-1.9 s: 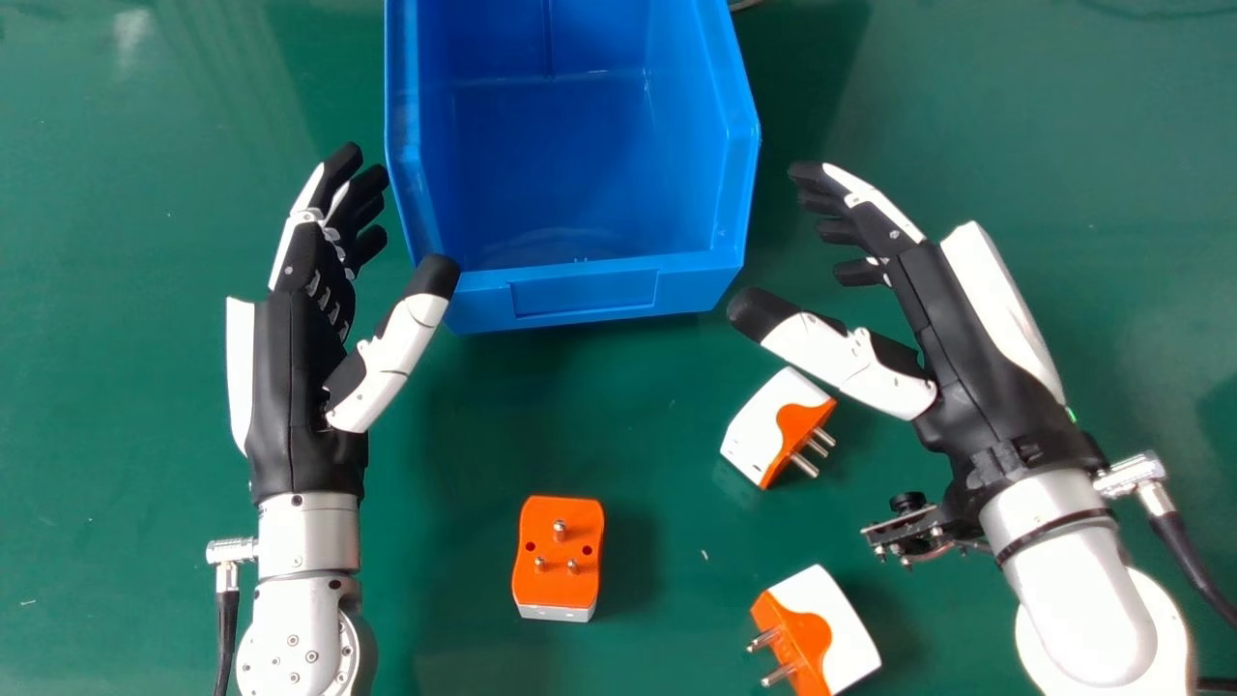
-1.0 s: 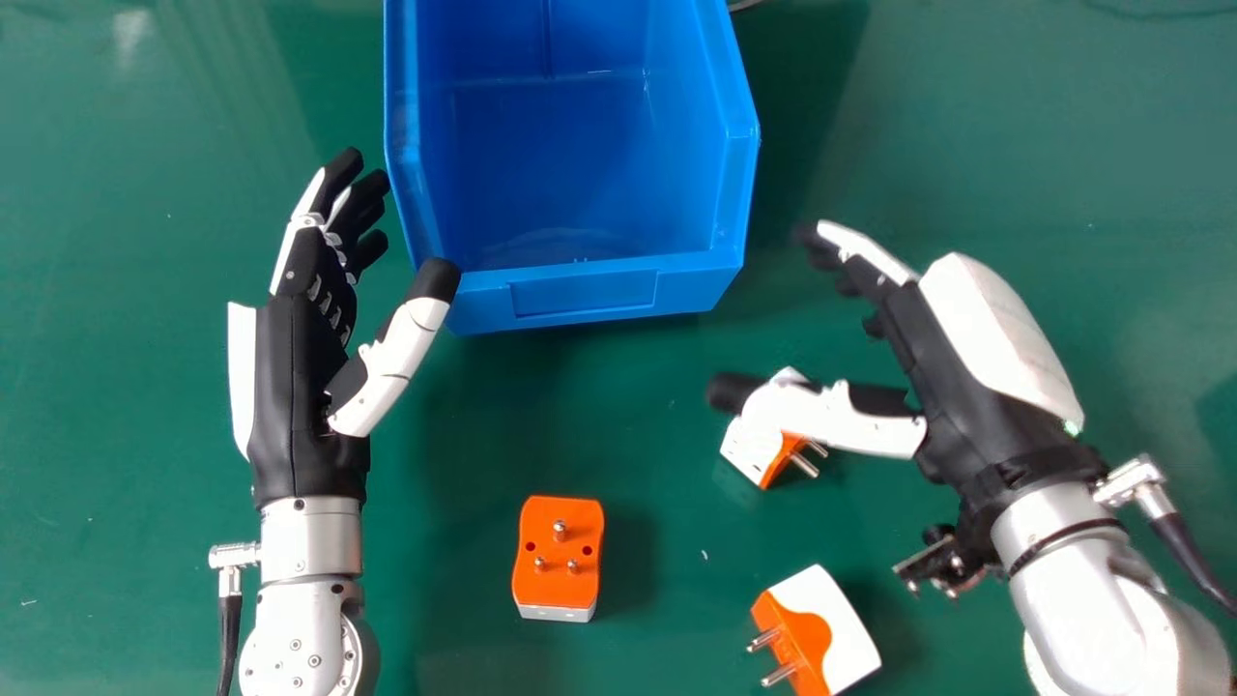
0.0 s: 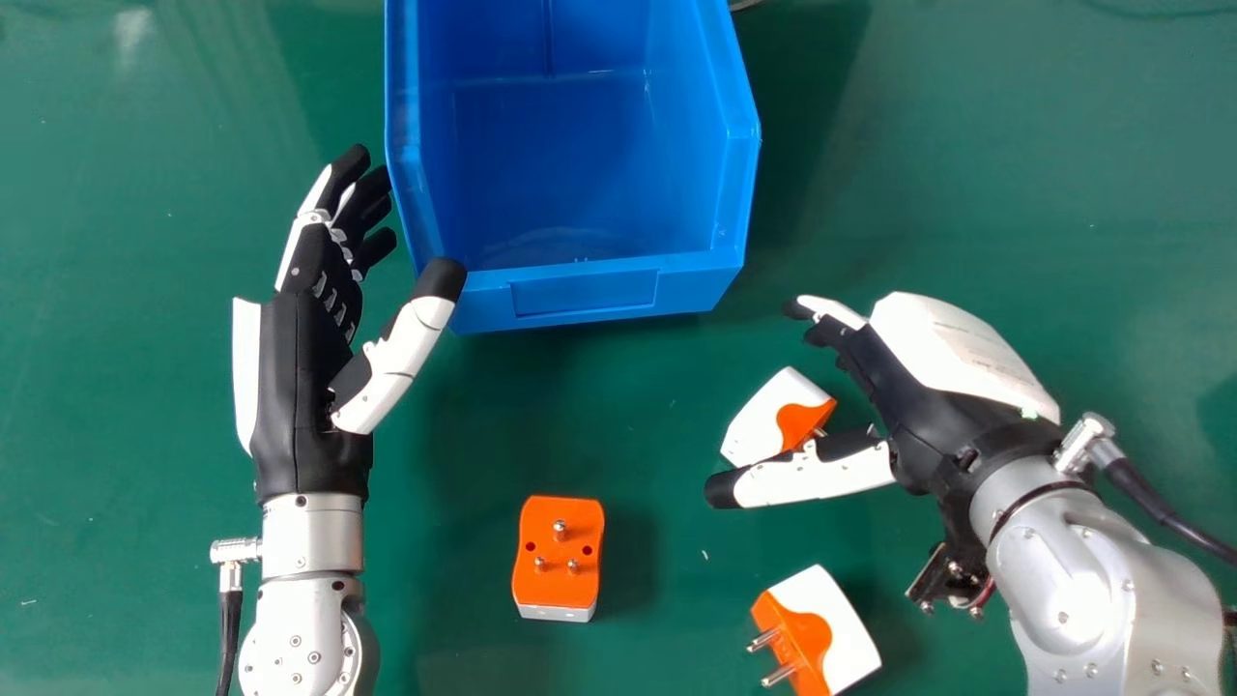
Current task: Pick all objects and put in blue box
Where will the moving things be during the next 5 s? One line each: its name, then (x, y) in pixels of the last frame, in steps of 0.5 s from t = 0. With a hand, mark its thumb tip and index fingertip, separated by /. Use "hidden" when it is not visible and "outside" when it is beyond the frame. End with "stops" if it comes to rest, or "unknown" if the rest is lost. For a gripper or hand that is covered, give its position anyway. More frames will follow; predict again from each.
white and orange plug adapter: (779, 427) (779, 427) (779, 427) (779, 427) (776, 425) (773, 421) (772, 419) (768, 418) (762, 425) (750, 437) (694, 479)
right robot hand: (711, 491)/(789, 307) (717, 497)/(802, 298) (725, 502)/(810, 296) (729, 492)/(811, 288) (728, 487)/(803, 284) (727, 492)/(793, 288) (726, 494)/(783, 294) (720, 492)/(777, 292) (698, 481)/(750, 297) (669, 474)/(717, 313) (636, 532)/(642, 394)

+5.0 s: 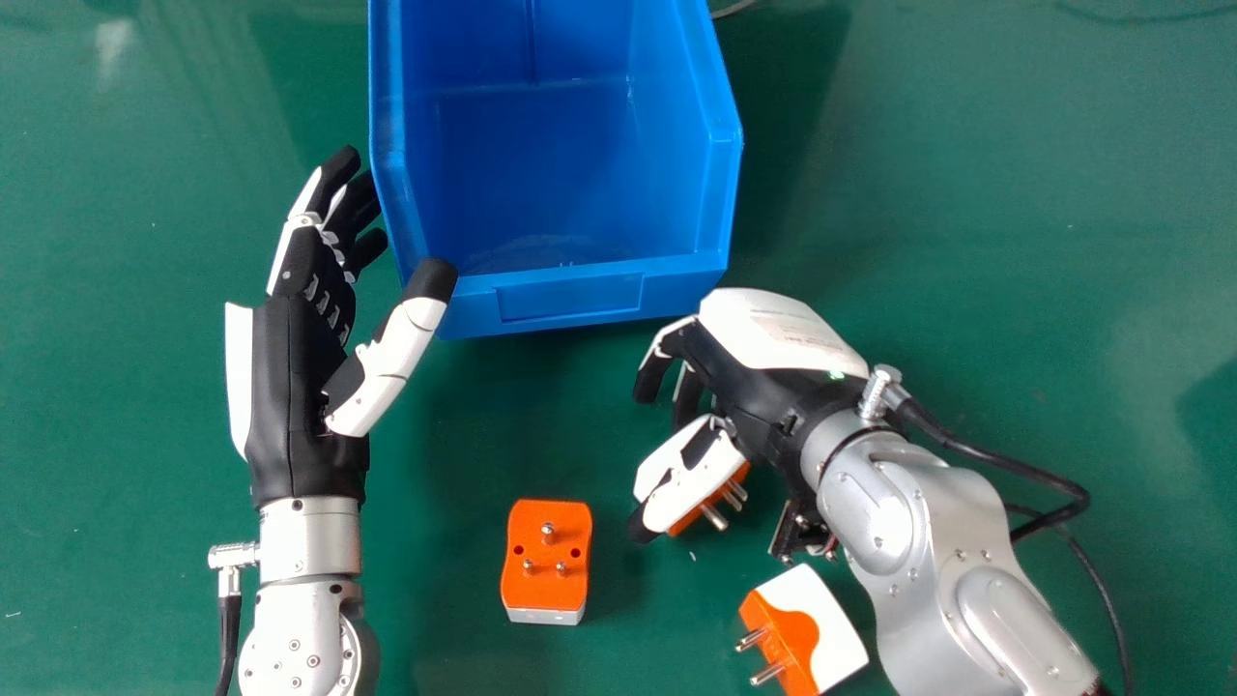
white and orange plug adapter: (694, 479) (695, 478) (680, 467) (671, 392) (682, 315) (697, 270) (706, 233) (680, 205) (632, 183) (584, 160) (585, 170)
right robot hand: (636, 532)/(642, 394) (639, 530)/(645, 412) (623, 517)/(642, 402) (608, 443)/(647, 321) (611, 364)/(672, 237) (621, 316)/(698, 188) (628, 281)/(712, 154) (608, 257)/(677, 130) (571, 241)/(610, 113) (534, 224)/(543, 95) (536, 235)/(537, 114)

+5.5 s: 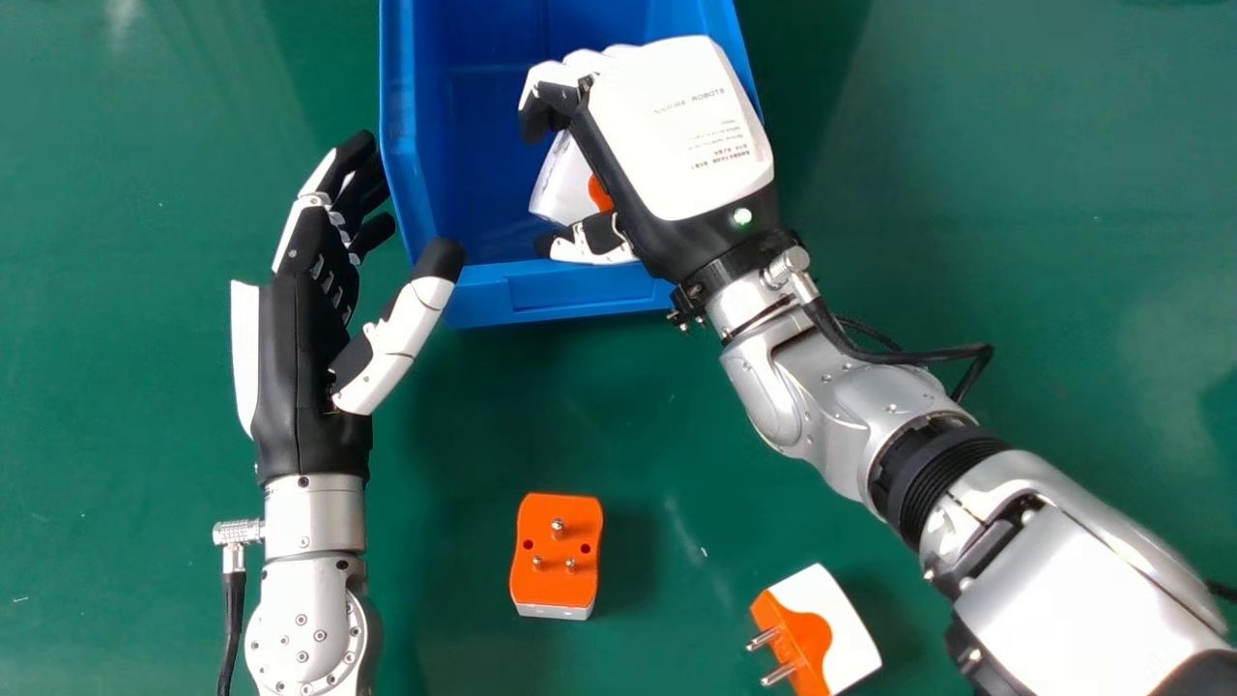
white and orange plug adapter: (586, 180) (605, 180) (617, 189) (610, 203) (606, 203) (603, 206) (606, 226) stops
right robot hand: (539, 246)/(532, 131) (557, 242)/(542, 122) (579, 241)/(555, 100) (589, 242)/(576, 57) (576, 237)/(638, 27) (570, 248)/(689, 13) (616, 370)/(665, 106) (612, 405)/(654, 139) (596, 382)/(685, 93) (592, 323)/(777, 5) (582, 324)/(792, 0)

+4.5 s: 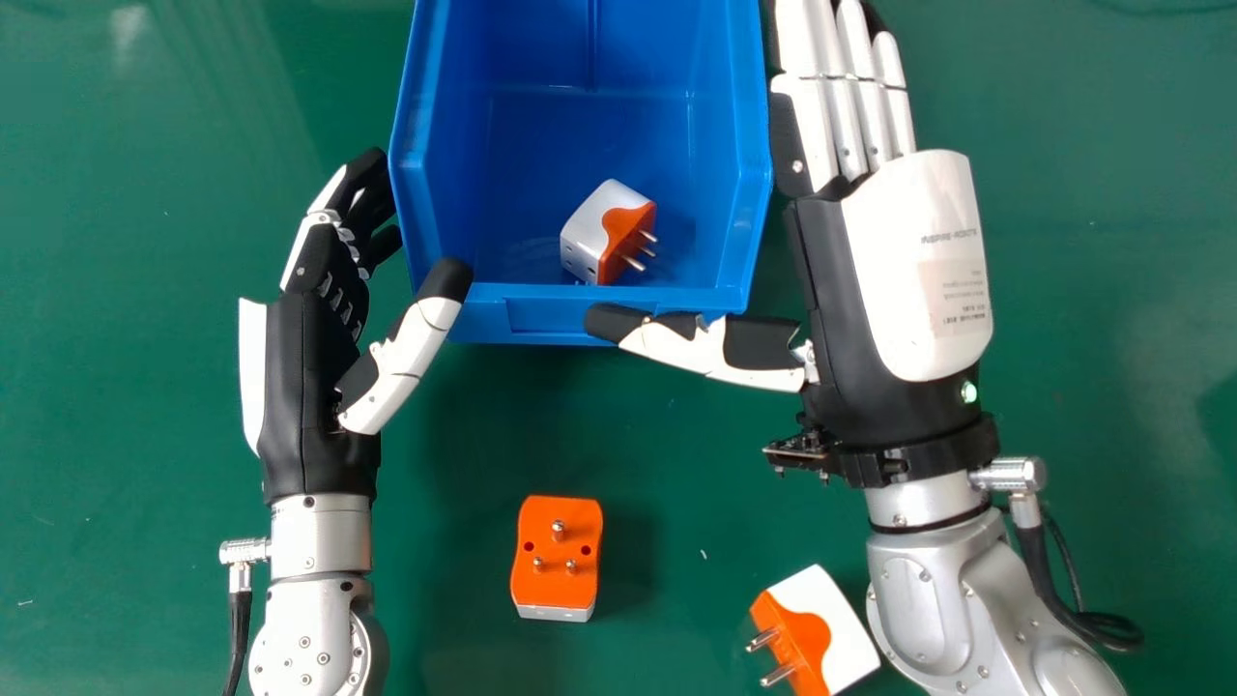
right robot hand: (591, 319)/(783, 0) (582, 325)/(792, 0) (590, 380)/(738, 0) (595, 440)/(660, 31) (589, 487)/(574, 148) (582, 530)/(541, 265) (578, 576)/(545, 344) (560, 622)/(534, 405) (541, 663)/(512, 441) (562, 658)/(498, 449) (582, 644)/(487, 443)

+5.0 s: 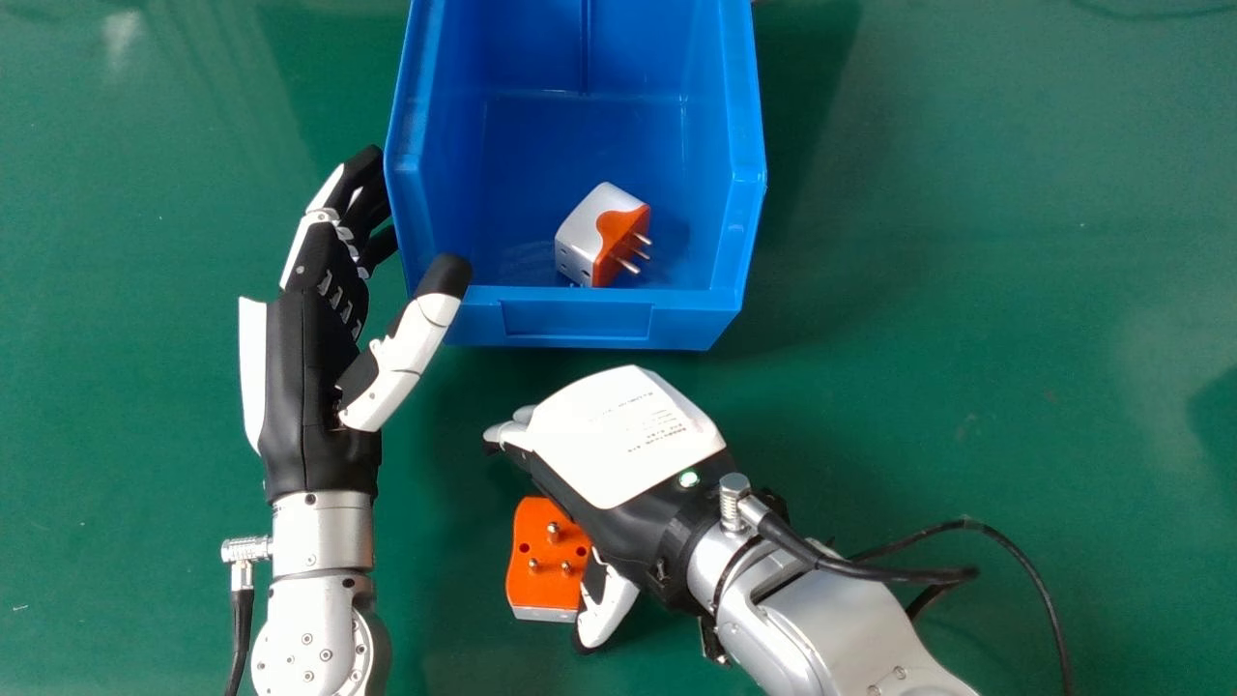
white and orange plug adapter: (551, 559) (547, 557) (545, 557) (540, 546) (535, 534) (536, 530) (525, 555) (537, 542) (560, 484) (574, 430) (588, 377)
right robot hand: (582, 644)/(487, 443) (580, 642)/(485, 445) (545, 659)/(485, 445) (546, 644)/(469, 453) (548, 630)/(452, 461) (548, 622)/(458, 479) (530, 649)/(461, 520) (528, 635)/(479, 505) (534, 574)/(509, 439) (534, 519)/(528, 377) (534, 464)/(547, 315)

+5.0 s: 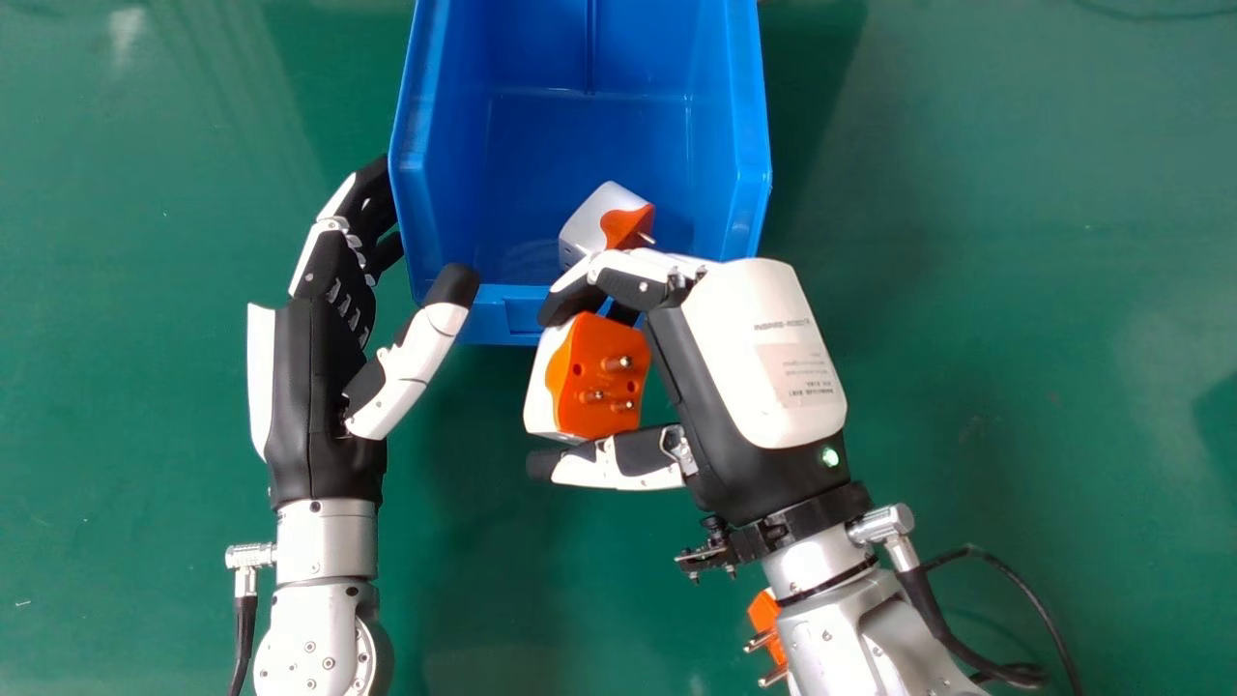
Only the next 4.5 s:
white and orange plug adapter: (588, 377) (615, 333) (630, 270) (627, 209) (618, 157) (607, 122) (592, 114) (588, 137) (586, 168) (584, 199)
right robot hand: (534, 464)/(547, 315) (556, 417)/(577, 263) (564, 353)/(594, 194) (560, 293)/(591, 131) (553, 243)/(580, 78) (547, 207)/(568, 46) (544, 194)/(552, 45) (545, 216)/(546, 75) (548, 246)/(541, 113) (551, 276)/(537, 151)

